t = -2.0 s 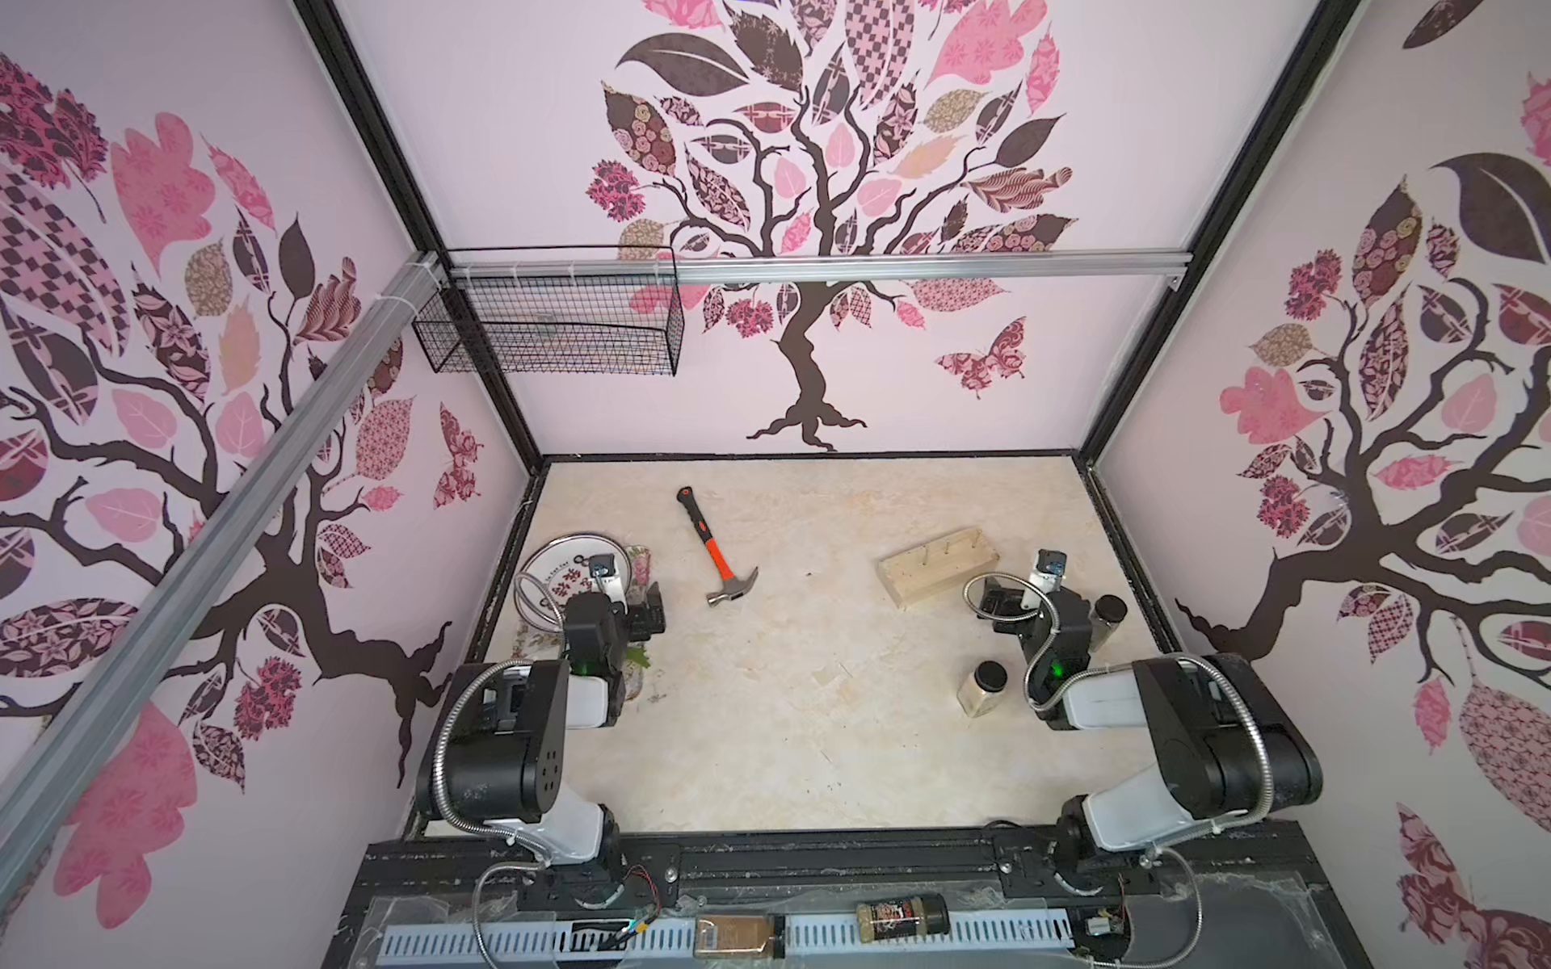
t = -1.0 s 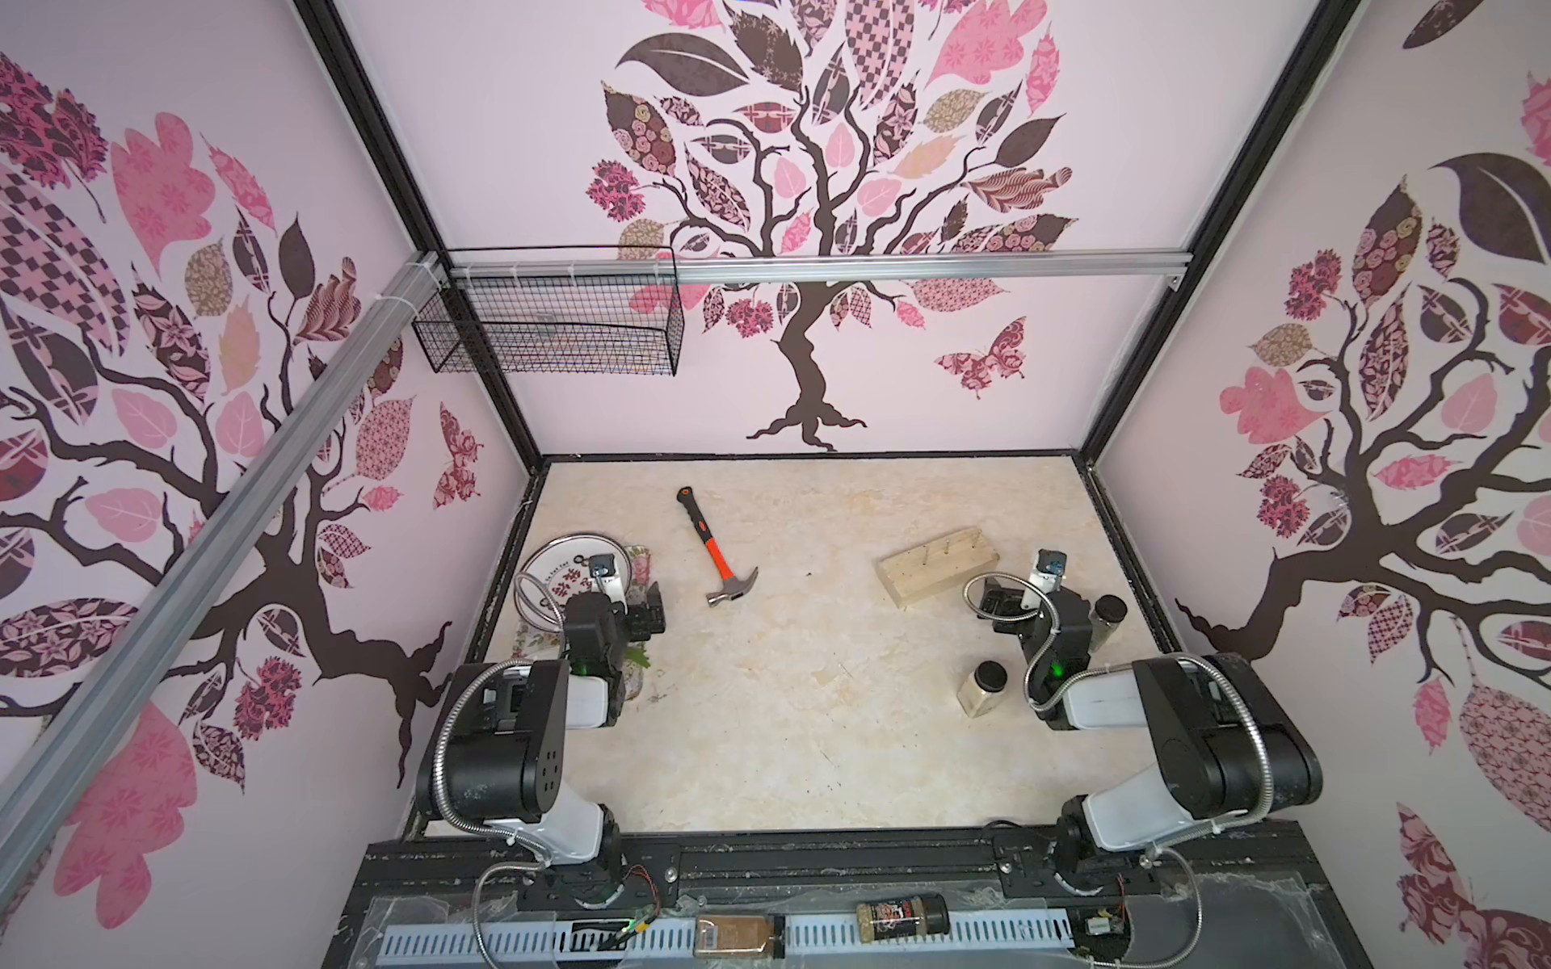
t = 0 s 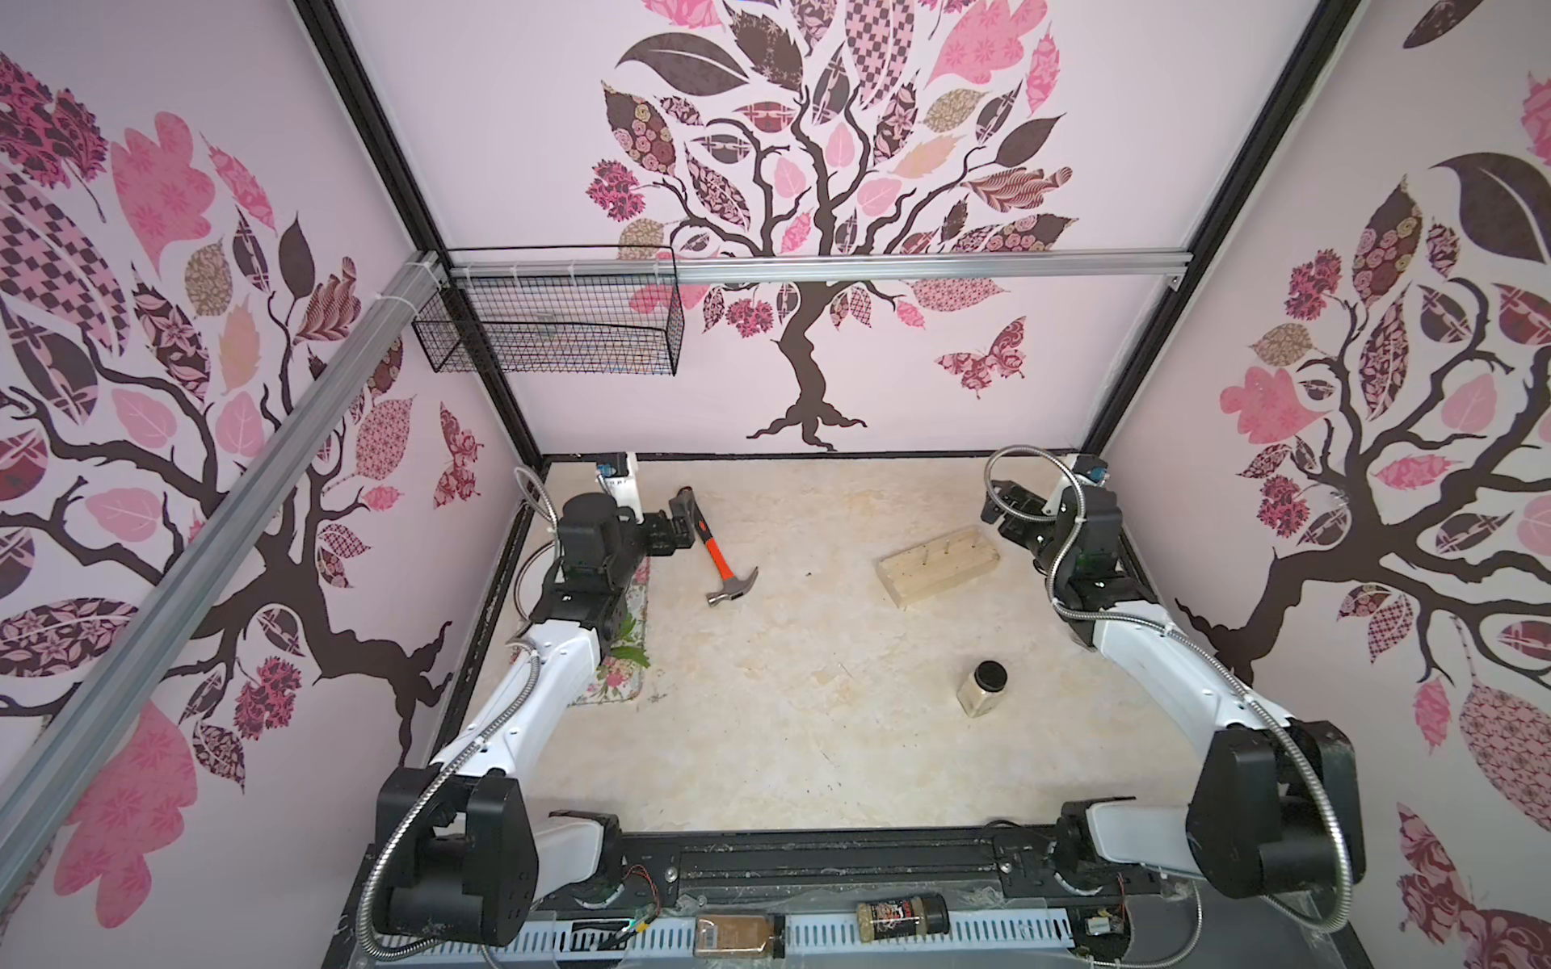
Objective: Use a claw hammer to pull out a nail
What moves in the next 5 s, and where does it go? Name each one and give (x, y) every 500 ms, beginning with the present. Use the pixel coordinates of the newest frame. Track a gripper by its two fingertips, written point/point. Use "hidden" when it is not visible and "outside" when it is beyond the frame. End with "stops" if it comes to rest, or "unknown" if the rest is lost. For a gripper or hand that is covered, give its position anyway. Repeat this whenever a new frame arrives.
claw hammer with orange and black handle: (715, 547) (715, 547) (715, 547) (715, 547) (715, 547) (715, 547) (715, 547) (715, 547) (736, 544) (762, 540) (788, 535)
left gripper: (691, 497)/(679, 504) (751, 472)/(715, 469) (762, 486)/(731, 479) (818, 517)/(800, 510) (782, 542)/(756, 544) (738, 550)/(695, 573) (736, 556)/(702, 572) (729, 559)/(711, 568) (746, 555)/(733, 562) (771, 550)/(758, 556) (795, 545)/(783, 550)
right gripper: (986, 506)/(1001, 484) (874, 488)/(910, 481) (889, 475)/(923, 468) (924, 491)/(956, 470) (936, 497)/(968, 470) (936, 488)/(967, 462) (932, 477)/(963, 451) (929, 471)/(960, 445) (901, 480)/(933, 457) (867, 493)/(901, 474) (834, 506)/(868, 492)

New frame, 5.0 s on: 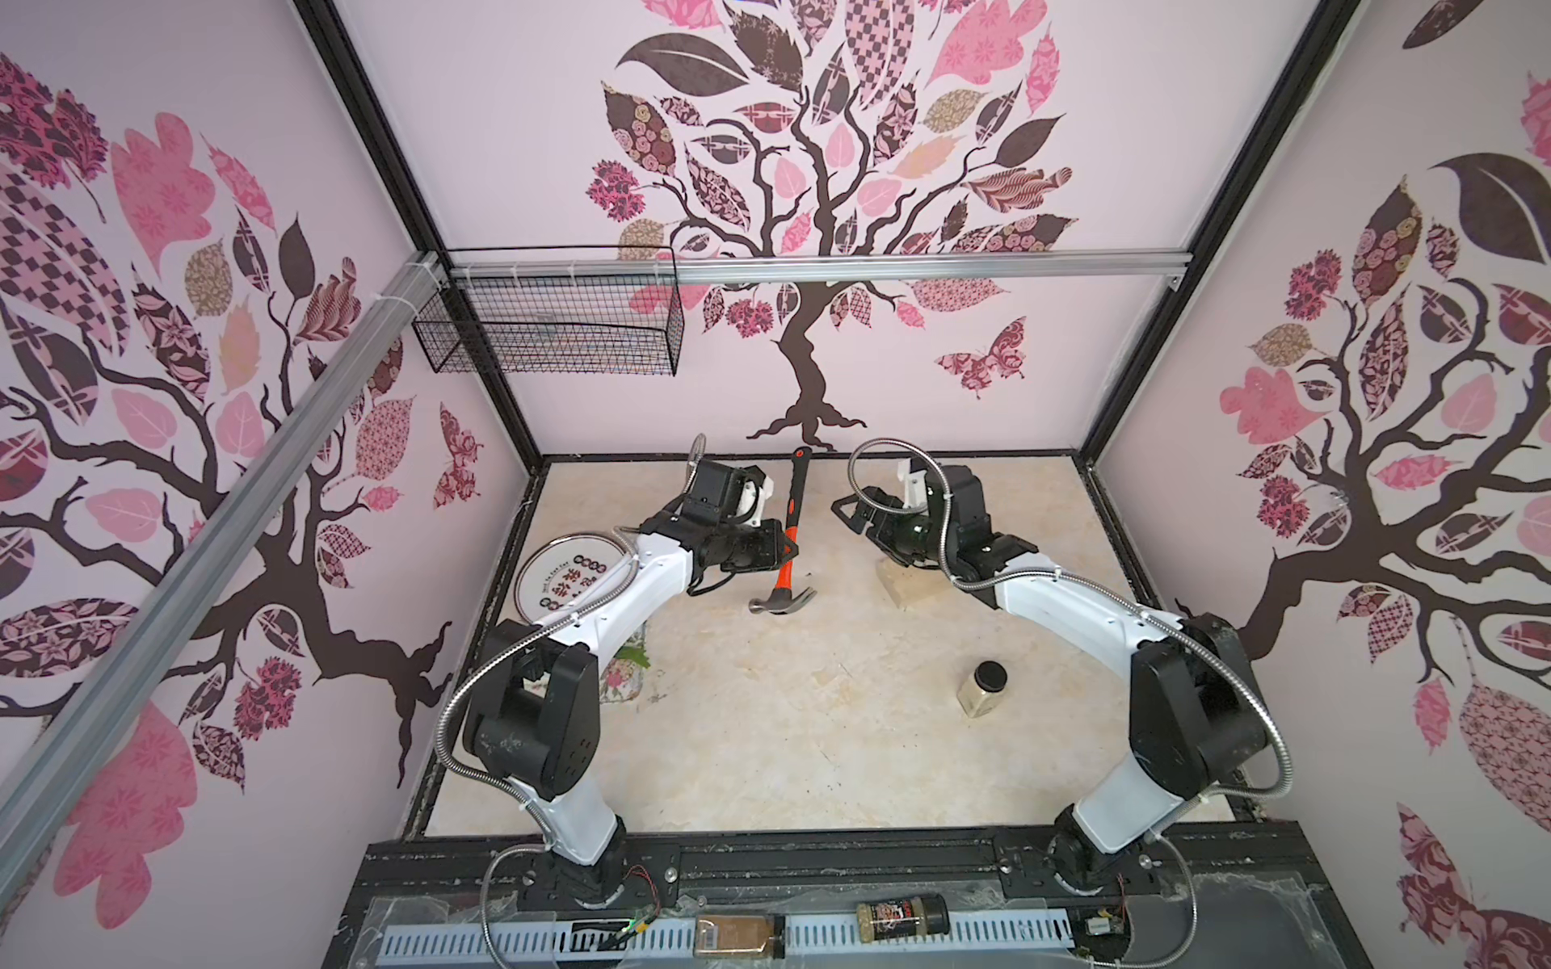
claw hammer with orange and black handle: (788, 535) (809, 551) (830, 566) (851, 581) (887, 581) (923, 581) (952, 586) (967, 581) (981, 543) (1020, 538) (1020, 540)
left gripper: (795, 545)/(783, 550) (814, 562)/(801, 569) (834, 579)/(820, 589) (853, 596)/(838, 608) (871, 626)/(846, 652) (888, 656)/(853, 696) (882, 673)/(846, 729) (887, 676)/(860, 722) (894, 637)/(868, 681) (909, 598)/(880, 632) (921, 586)/(892, 610)
right gripper: (834, 506)/(868, 492) (836, 520)/(869, 509) (839, 534)/(871, 526) (841, 547)/(872, 543) (879, 548)/(908, 545) (917, 549)/(943, 548) (948, 557)/(969, 557) (960, 552)/(984, 552) (977, 516)/(1001, 516) (1018, 514)/(1040, 514) (1015, 518)/(1037, 518)

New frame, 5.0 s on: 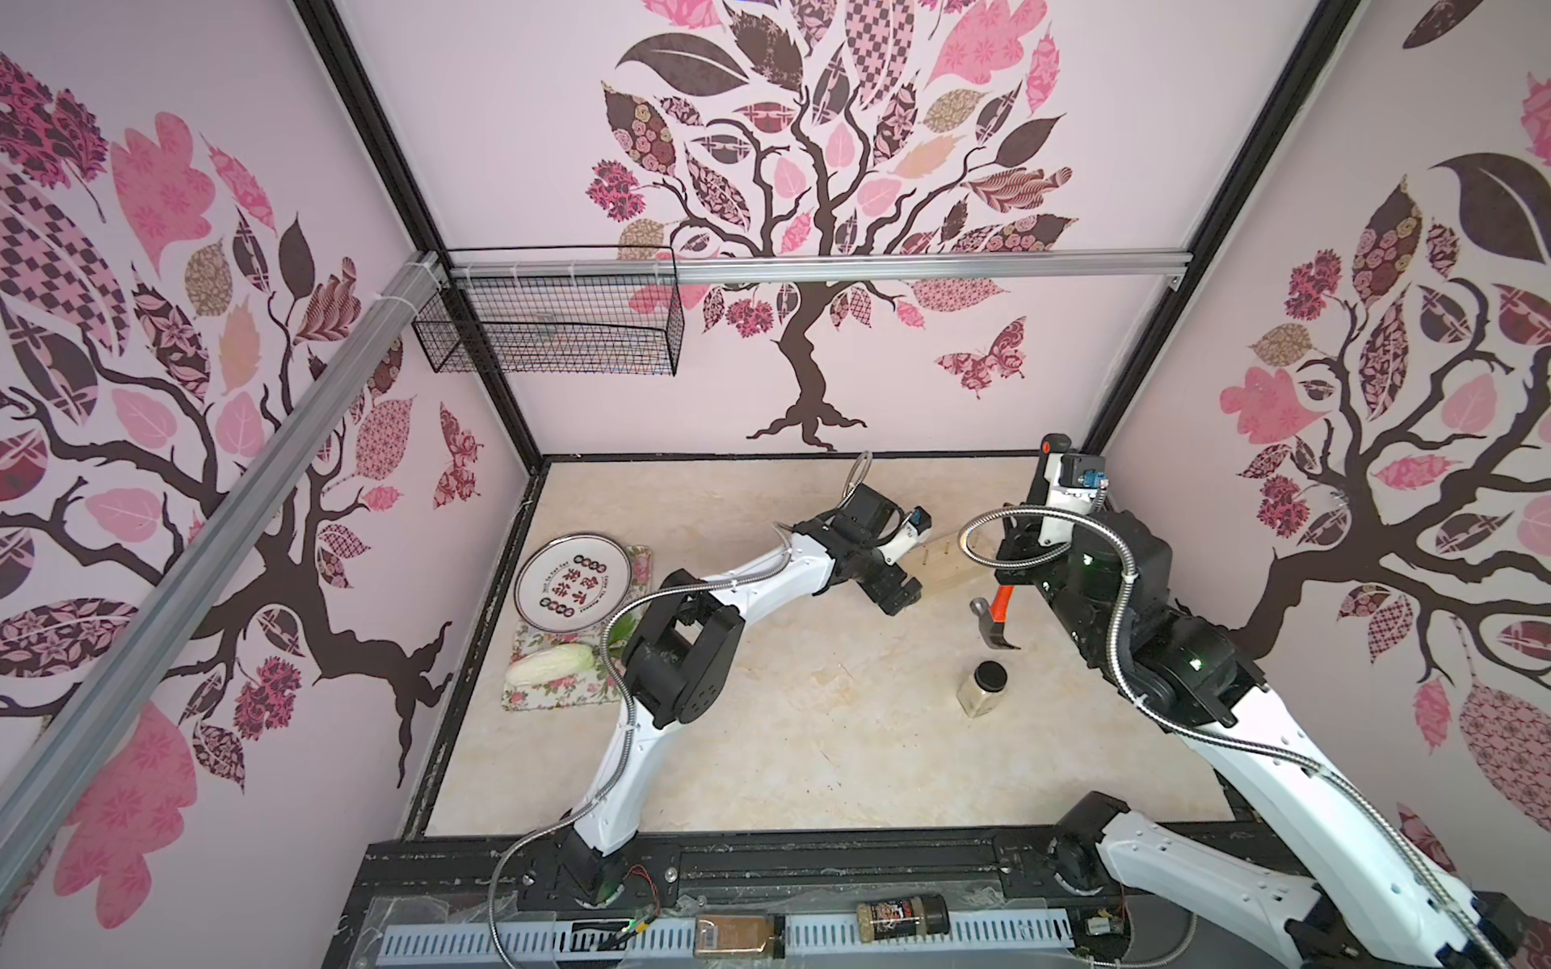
claw hammer with orange and black handle: (1020, 540) (999, 528) (994, 523) (996, 523) (1016, 537) (993, 569) (978, 569) (968, 567) (957, 562) (942, 541) (934, 530)
wooden block: (935, 564) (935, 564) (935, 564) (933, 567) (917, 587) (866, 623) (842, 636) stops
small metal nail: (972, 540) (972, 540) hidden hidden (940, 552) (877, 577) (845, 586) hidden hidden (846, 591) (846, 591)
left gripper: (921, 586)/(892, 610) (928, 586)/(902, 610) (929, 585)/(905, 612) (936, 596)/(910, 623) (920, 619)/(897, 648) (887, 670)/(845, 688) (873, 698)/(814, 727) (888, 680)/(851, 719) (899, 661)/(887, 710) (825, 625)/(812, 662) (820, 638)/(814, 666)
right gripper: (1015, 518)/(1037, 518) (994, 504)/(1018, 504) (986, 499)/(1011, 499) (989, 498)/(1014, 499) (1011, 510)/(1038, 515) (988, 540)/(1015, 545) (975, 540)/(1002, 545) (967, 536)/(992, 541) (955, 531)/(981, 535) (940, 512)/(966, 517) (933, 506)/(957, 513)

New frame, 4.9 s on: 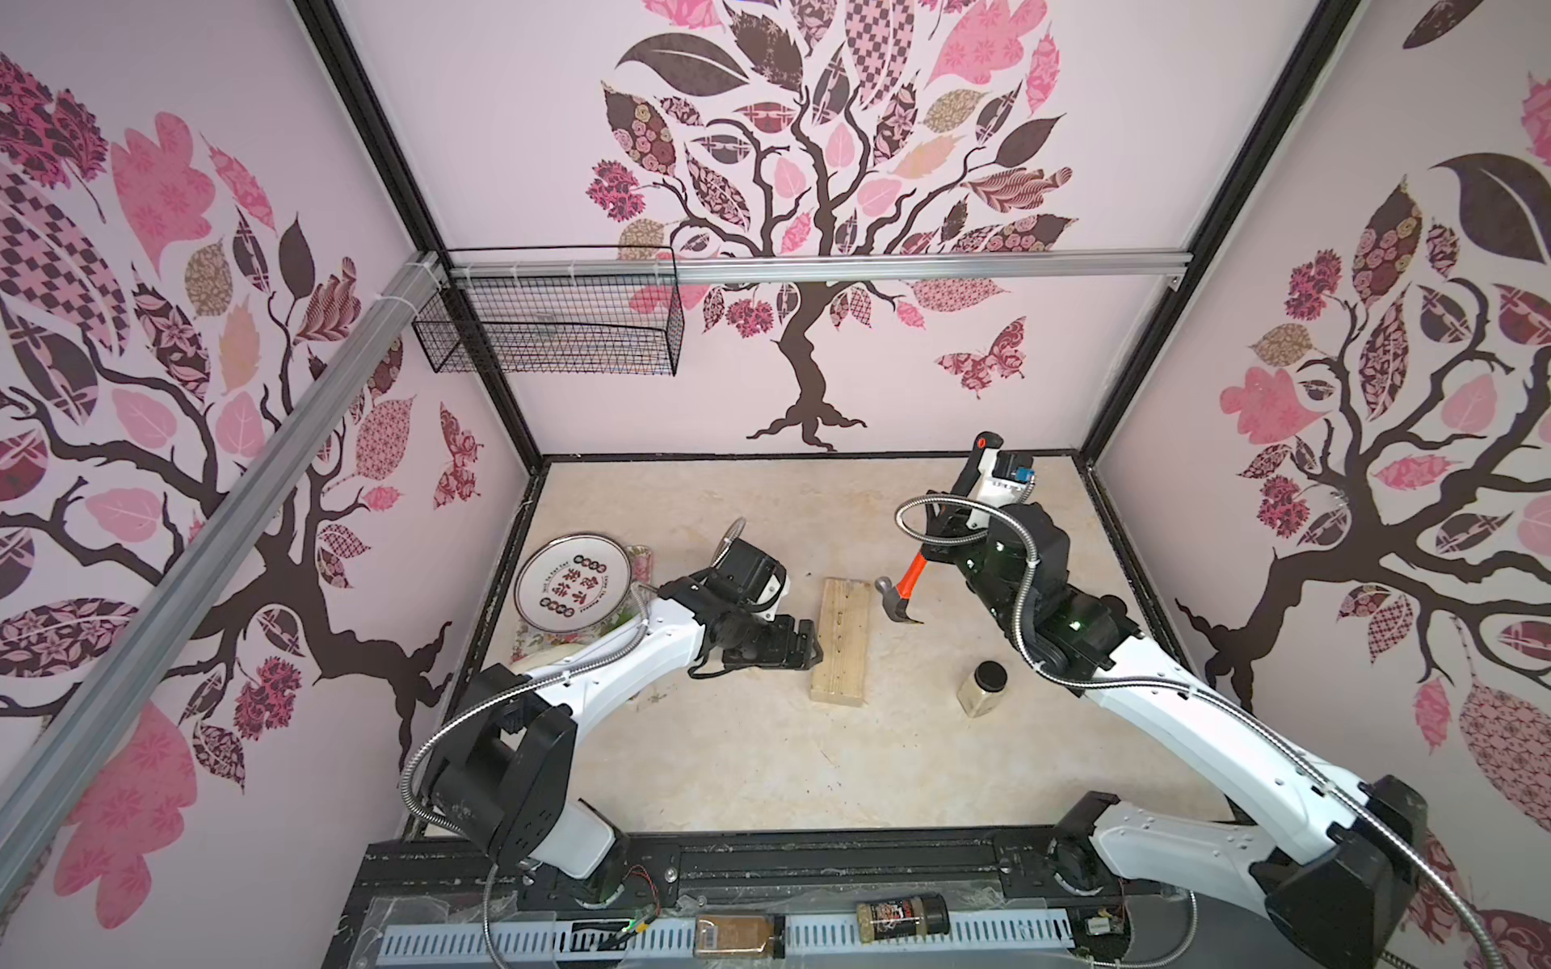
claw hammer with orange and black handle: (935, 528) (921, 541) (907, 554) (893, 563) (887, 564) (886, 540) (874, 510) (850, 507) (844, 514) stops
left gripper: (819, 637)/(812, 666) (829, 640)/(826, 663) (832, 642)/(835, 662) (830, 648)/(835, 668) (830, 654)/(835, 673) (833, 653)/(838, 671) (836, 653)/(834, 672) stops
right gripper: (935, 504)/(960, 511) (916, 521)/(939, 527) (900, 537)/(921, 542) (886, 546)/(908, 551) (880, 546)/(902, 551) (879, 519)/(900, 524) (866, 489)/(888, 494) (843, 487)/(865, 492) (837, 492)/(859, 496) stops

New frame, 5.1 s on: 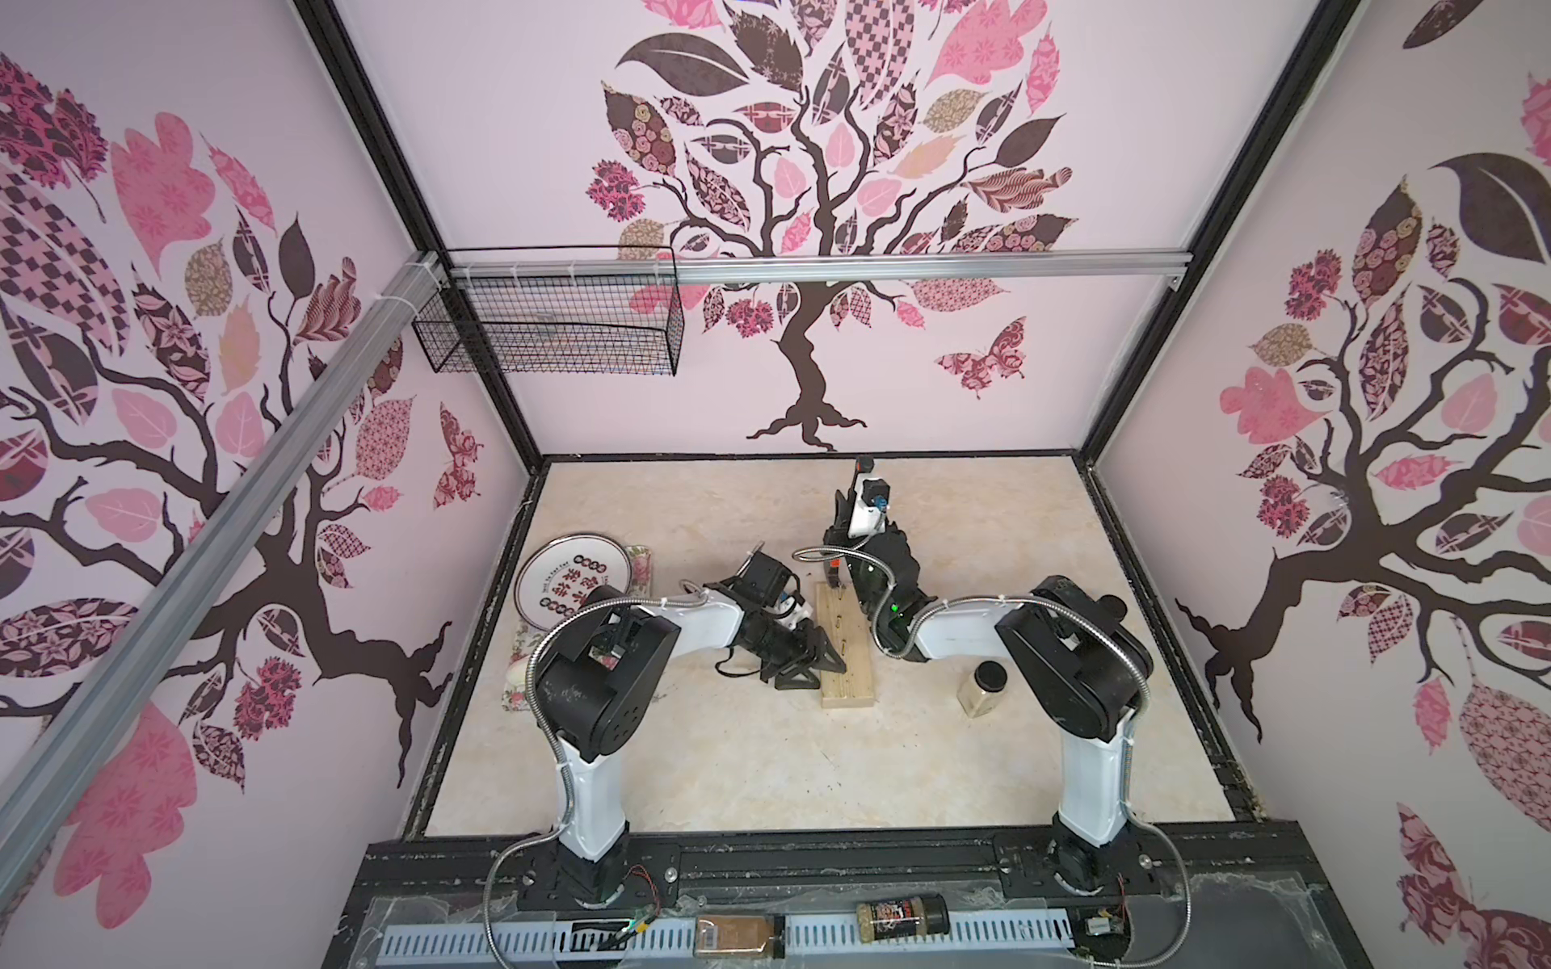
wooden block: (841, 642) (843, 647) (844, 652) (845, 658) (844, 662) (842, 663) (825, 659) (809, 652) (805, 656) (815, 657) (833, 659)
left gripper: (843, 664)/(819, 686) (848, 664)/(822, 686) (848, 664)/(822, 686) (848, 664)/(822, 686) (839, 652)/(818, 673) (821, 631)/(810, 649) (804, 630)/(795, 651) (791, 662)/(784, 686) (795, 669)/(788, 694) (813, 678)/(806, 703) (847, 682)/(839, 708)

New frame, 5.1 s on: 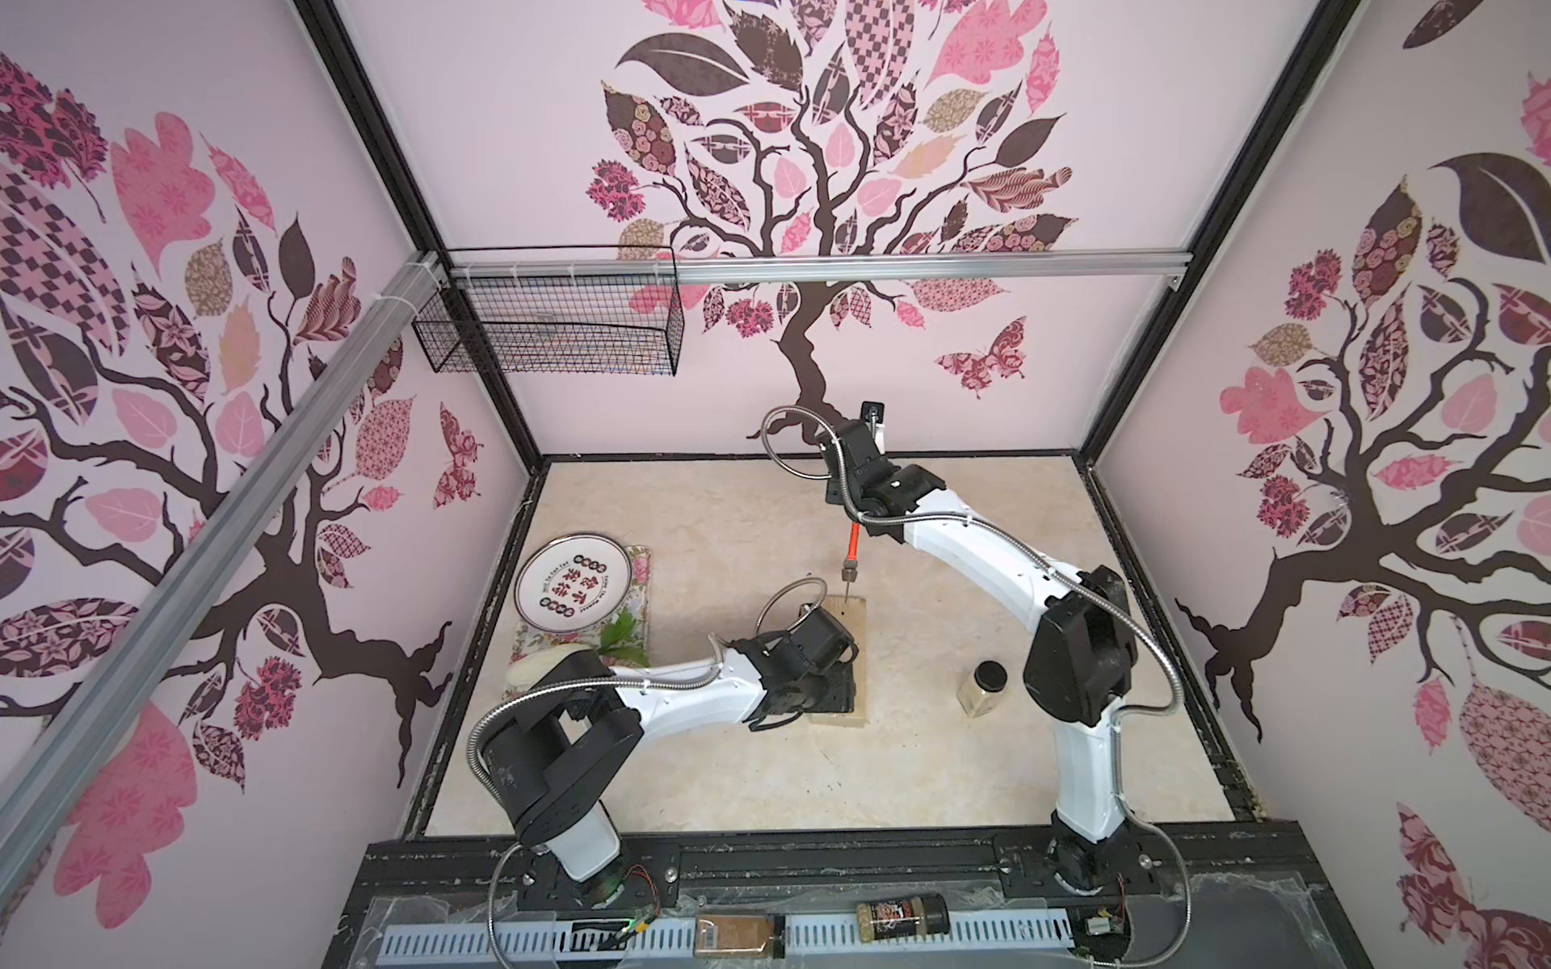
claw hammer with orange and black handle: (860, 497) (872, 491) (883, 484) stops
small metal nail: (848, 591) (860, 591) (872, 591) (882, 591) (882, 591) (882, 591) (883, 592) (885, 594) stops
left gripper: (856, 683)/(848, 710) (879, 668)/(858, 698) (902, 652)/(867, 686) (917, 637)/(871, 674) (896, 625)/(850, 663) (900, 633)/(856, 665) (904, 624)/(863, 651) (903, 612)/(876, 630) (899, 607)/(890, 614) (903, 608)/(896, 616) (909, 610)/(902, 620)
right gripper: (851, 475)/(872, 477) (864, 466)/(887, 469) (877, 458)/(902, 462) stops

